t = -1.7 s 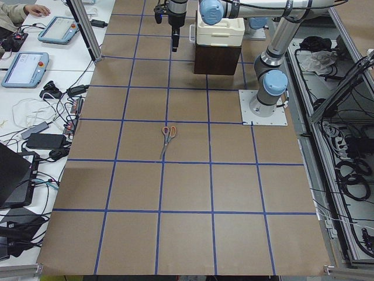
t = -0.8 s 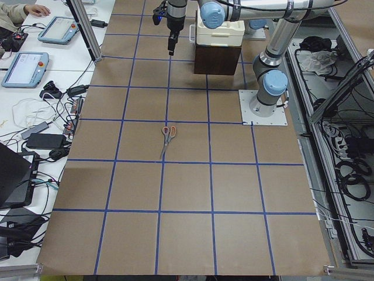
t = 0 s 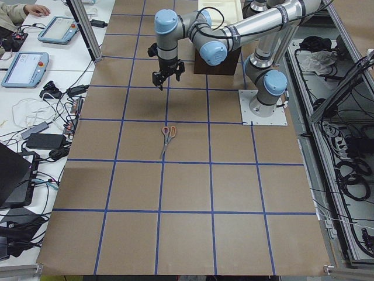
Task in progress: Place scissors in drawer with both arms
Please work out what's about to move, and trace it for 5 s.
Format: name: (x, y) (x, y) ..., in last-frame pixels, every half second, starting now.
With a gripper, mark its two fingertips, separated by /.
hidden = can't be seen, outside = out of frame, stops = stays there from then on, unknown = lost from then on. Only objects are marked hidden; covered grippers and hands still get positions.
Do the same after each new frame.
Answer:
wooden drawer with white handle: (209, 37) (209, 37) (209, 37) (209, 37) (209, 37) (209, 37) (209, 37) (206, 37) (199, 37) (193, 37) (189, 38)
robot's left gripper: (162, 88)/(177, 79) (164, 114)/(182, 112) (159, 130)/(175, 133) (155, 141)/(171, 144) (159, 142)/(174, 144) (161, 140)/(176, 142) (162, 139)/(177, 141) (161, 138)/(176, 141) stops
robot's right gripper: outside (182, 7)/(171, 5) (180, 16)/(167, 16) (188, 28)/(175, 32) (192, 30)/(179, 35) (194, 32)/(181, 37) (194, 35)/(182, 39) (190, 38)/(181, 41) (184, 37)/(174, 40) (176, 37)/(167, 40) (172, 38)/(162, 40)

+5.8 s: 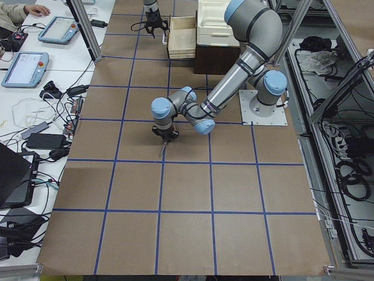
orange-handled scissors: (167, 138) (165, 137) (163, 123) (162, 108) (162, 83) (164, 53) (168, 36) (172, 30) (175, 26) (177, 26) (178, 29)
robot's left gripper: (164, 138)/(170, 139) (162, 135)/(168, 136) (159, 126)/(165, 127) (159, 105)/(165, 106) (160, 79)/(167, 79) (161, 54)/(167, 54) (167, 39)/(172, 39) (170, 33)/(175, 32) (173, 29)/(179, 29) (176, 30)/(181, 29) (177, 34)/(182, 33)
robot's right gripper: (166, 37)/(156, 39) (164, 37)/(154, 39) (164, 36)/(153, 38) (163, 24)/(151, 25) (172, 6)/(157, 4) outside outside outside outside outside outside

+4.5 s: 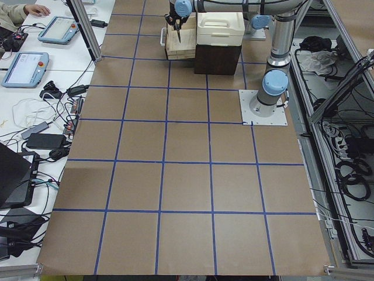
orange-handled scissors: (177, 26) (178, 30) (179, 33) (178, 37) stops
robot's left gripper: (176, 30)/(181, 30) (177, 34)/(182, 33) (178, 36)/(183, 35) (178, 37)/(185, 36) (173, 32)/(187, 30) (167, 28)/(181, 26) (162, 34)/(176, 30) (161, 48)/(173, 40) (162, 53)/(170, 41) stops

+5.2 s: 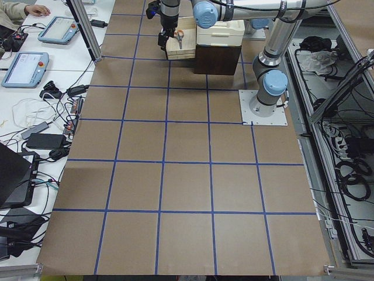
robot's left gripper: (163, 50)/(171, 38) (164, 50)/(171, 38) (164, 50)/(171, 38) (164, 50)/(171, 38) (164, 50)/(171, 38) (163, 52)/(170, 39) (162, 51)/(168, 39) (168, 49)/(170, 35) (171, 49)/(172, 36) (172, 49)/(172, 35) (175, 45)/(175, 33)

